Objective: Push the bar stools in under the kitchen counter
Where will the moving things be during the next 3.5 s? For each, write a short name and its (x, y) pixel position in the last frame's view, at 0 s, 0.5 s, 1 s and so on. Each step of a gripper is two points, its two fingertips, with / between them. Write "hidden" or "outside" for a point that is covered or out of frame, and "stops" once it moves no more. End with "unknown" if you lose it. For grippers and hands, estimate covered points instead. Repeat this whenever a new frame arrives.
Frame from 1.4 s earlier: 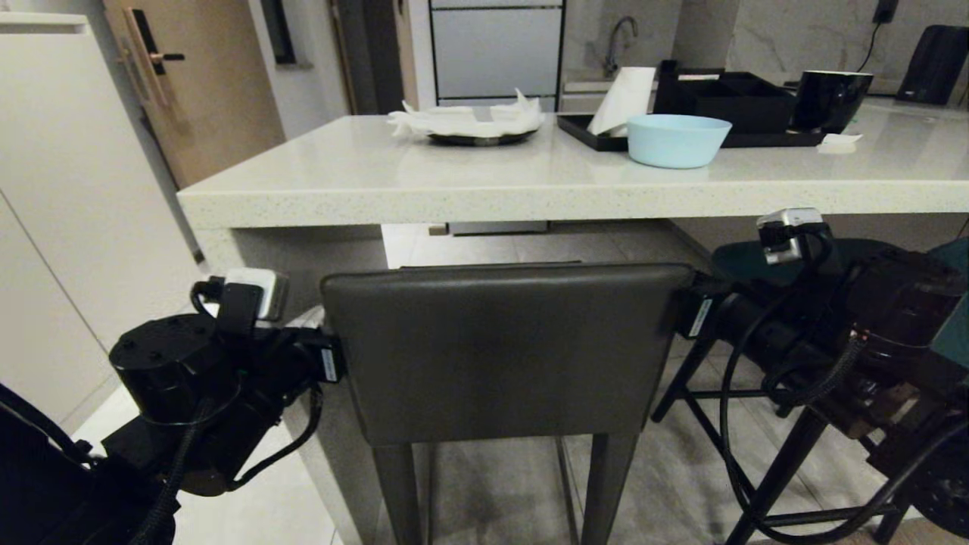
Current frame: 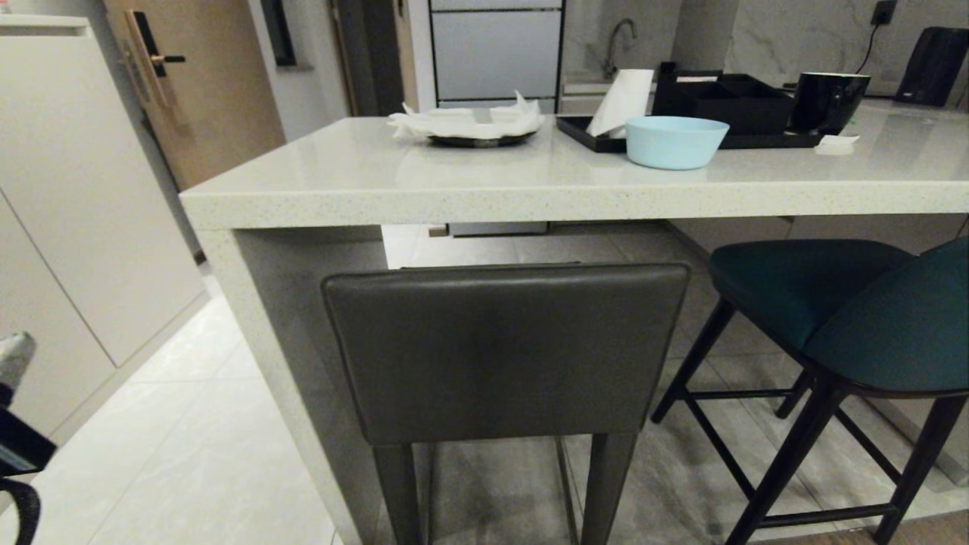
robot's left gripper: (29, 314)/(34, 313) outside outside outside outside stops

